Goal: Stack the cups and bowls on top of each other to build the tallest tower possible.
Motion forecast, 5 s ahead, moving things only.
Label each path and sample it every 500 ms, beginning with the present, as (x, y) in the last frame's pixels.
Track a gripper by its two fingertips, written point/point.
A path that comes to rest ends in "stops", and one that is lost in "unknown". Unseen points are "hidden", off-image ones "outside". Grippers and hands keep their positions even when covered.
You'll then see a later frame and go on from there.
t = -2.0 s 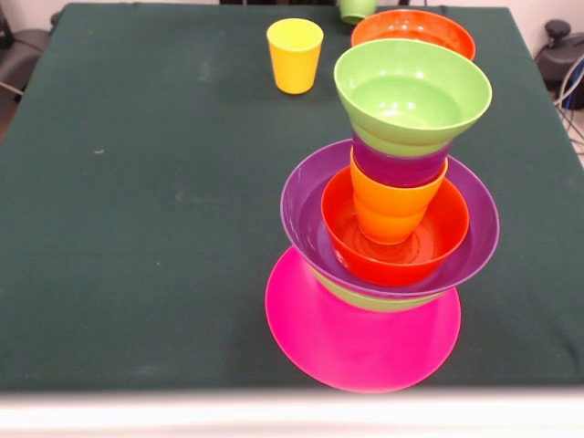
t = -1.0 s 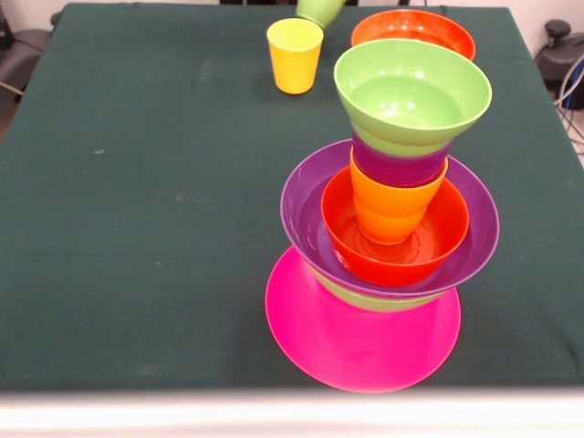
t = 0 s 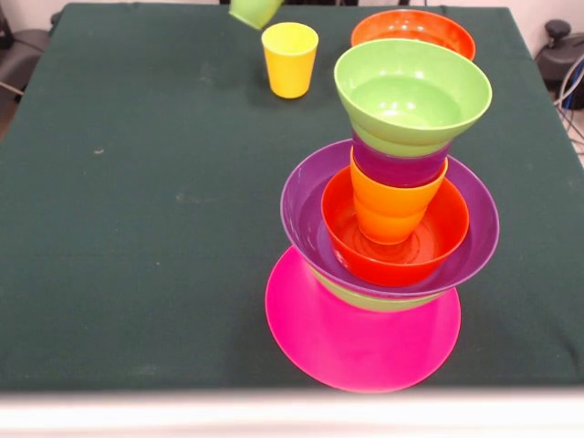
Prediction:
green cup: (259, 2) (229, 15) (208, 37) (204, 76) (228, 123) (245, 163) (243, 182) (246, 182) (248, 174) (234, 199) (232, 202)
robot gripper: outside outside outside (182, 38)/(195, 41) (204, 84)/(218, 90) (219, 124)/(233, 130) (218, 143)/(231, 150) (220, 143)/(233, 150) (222, 134)/(236, 141) (201, 136)/(237, 151) (192, 138)/(230, 155)

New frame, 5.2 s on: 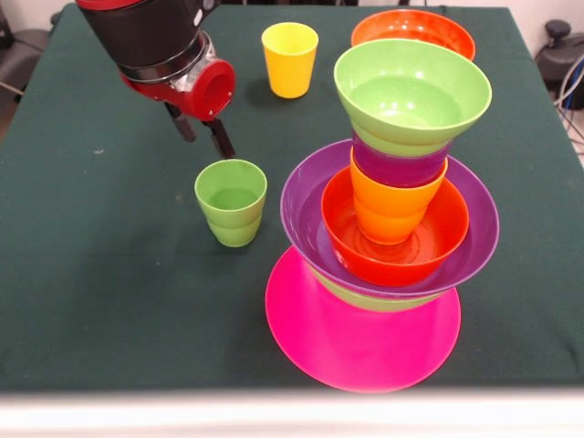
green cup: (232, 202) (232, 202) (232, 202) (232, 202) (232, 202) (234, 200) (233, 196) (219, 179) (228, 154) (265, 133) (272, 121)
robot gripper: (190, 139)/(228, 156) (186, 136)/(224, 153) (185, 139)/(224, 155) (191, 154)/(227, 170) (197, 168)/(231, 184) (204, 175)/(229, 189) (202, 175)/(218, 184) (185, 156)/(202, 165) (188, 130)/(208, 138) (221, 107)/(242, 116) (225, 94)/(246, 102)

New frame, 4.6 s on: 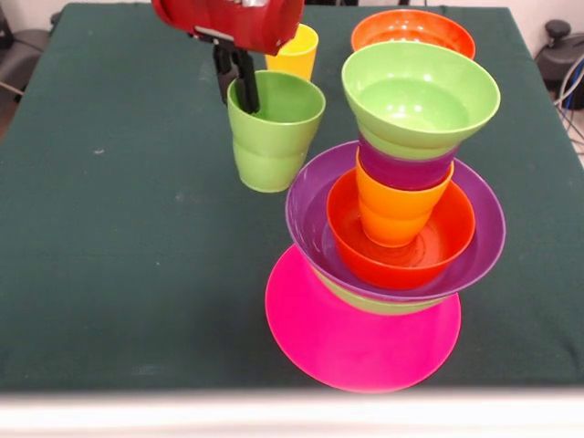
green cup: (274, 129) (272, 119) (252, 119) (235, 107) (229, 79) (246, 63) (295, 47) (335, 18) hidden hidden (400, 2)
robot gripper: (229, 103)/(250, 111) (224, 92)/(245, 99) (206, 92)/(227, 100) (188, 79)/(210, 87) (178, 48)/(202, 57) (189, 27)/(217, 34) outside outside outside outside outside

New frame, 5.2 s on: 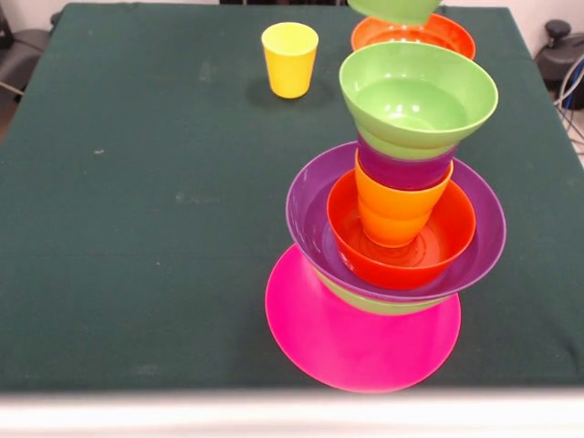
green cup: (400, 2) (422, 7) (464, 25) (474, 34) (440, 37) (440, 36) (450, 39) (447, 46) (429, 54) (430, 56) (438, 56)
robot gripper: outside outside (400, 2)/(429, 7) (405, 13)/(435, 21) (374, 12)/(404, 21) (377, 13)/(406, 21) (388, 16)/(416, 25) (386, 22)/(414, 31) (368, 32)/(395, 41) (369, 34)/(396, 42) (377, 34)/(404, 43)

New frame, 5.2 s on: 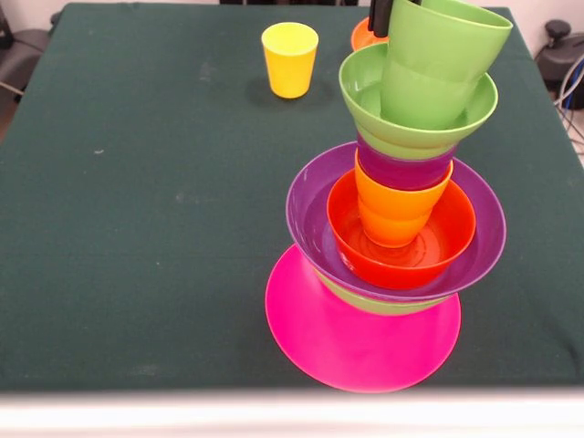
green cup: (442, 56) (438, 58) (419, 68) (419, 74) stops
robot gripper: (380, 35)/(407, 43) (377, 36)/(404, 44) (360, 44)/(391, 50) (338, 41)/(410, 57) (348, 36)/(422, 52) (362, 29)/(438, 44) (371, 24)/(449, 37) (373, 20)/(451, 33) outside outside (244, 4)/(298, 17)

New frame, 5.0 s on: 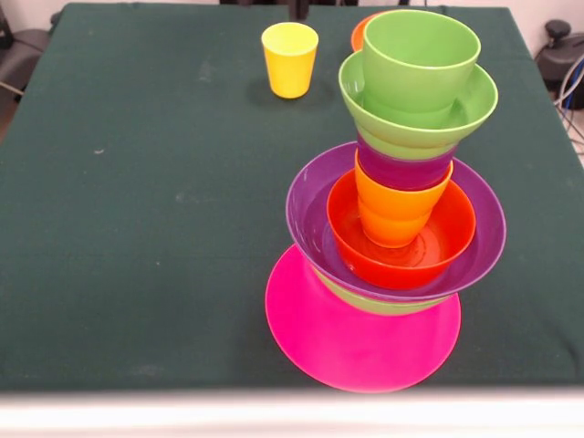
robot gripper: (244, 4)/(298, 17) (228, 41)/(274, 55) (224, 54)/(265, 67) (221, 43)/(258, 55) (228, 26)/(262, 37) (238, 10)/(273, 20) (237, 1)/(272, 9) (242, 1)/(277, 9) (260, 9)/(295, 17) (272, 19)/(306, 27) (275, 24)/(307, 32)

